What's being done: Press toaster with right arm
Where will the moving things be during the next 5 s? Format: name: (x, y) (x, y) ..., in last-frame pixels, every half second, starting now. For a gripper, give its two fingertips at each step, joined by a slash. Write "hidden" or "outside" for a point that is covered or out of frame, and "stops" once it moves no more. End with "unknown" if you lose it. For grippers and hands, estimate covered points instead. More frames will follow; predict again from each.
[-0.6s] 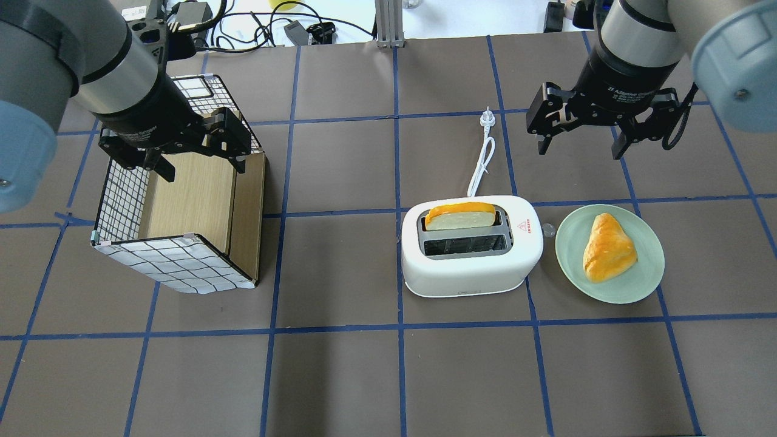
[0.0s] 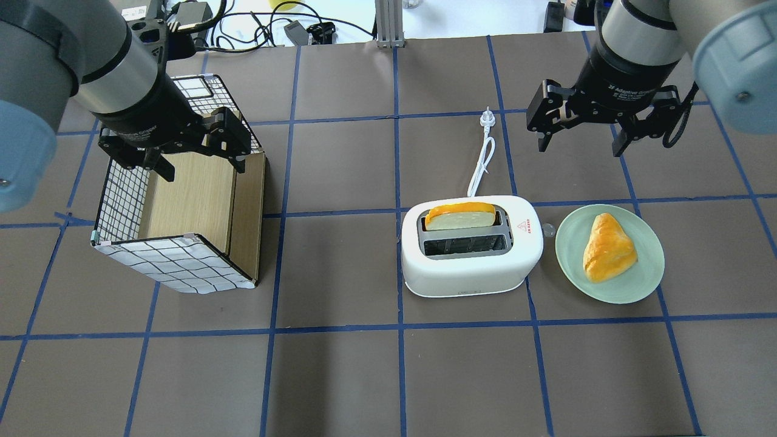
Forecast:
robot's right gripper: (545, 145)/(612, 151) (544, 140)/(612, 146) (546, 141)/(614, 147) (546, 142)/(614, 148) (548, 142)/(615, 148) (553, 140)/(620, 147) (565, 142)/(628, 147) (588, 153)/(609, 156) (584, 176)/(584, 176) (571, 196)/(571, 196) (559, 220)/(559, 220)

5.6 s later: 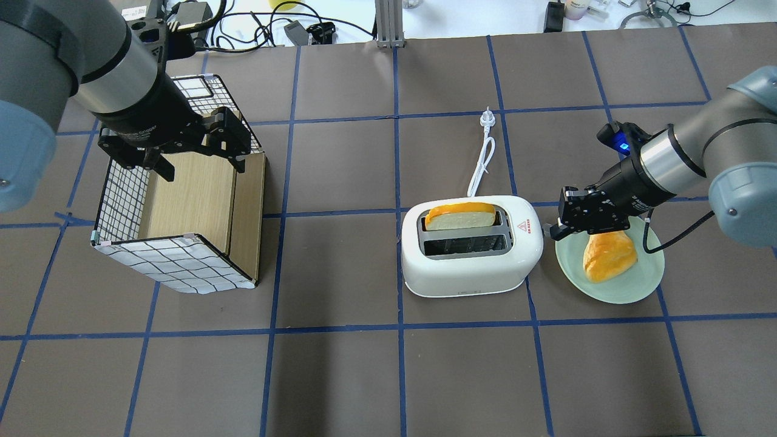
robot's right gripper: (553, 233)/(553, 234) (548, 238)/(548, 238) (546, 239)/(547, 239) (545, 240)/(545, 240) (544, 240)/(544, 240) (546, 240)/(546, 240) (557, 235)/(558, 235) (580, 220)/(580, 220) (608, 204)/(626, 210) (590, 170)/(650, 188) (536, 165)/(599, 178)

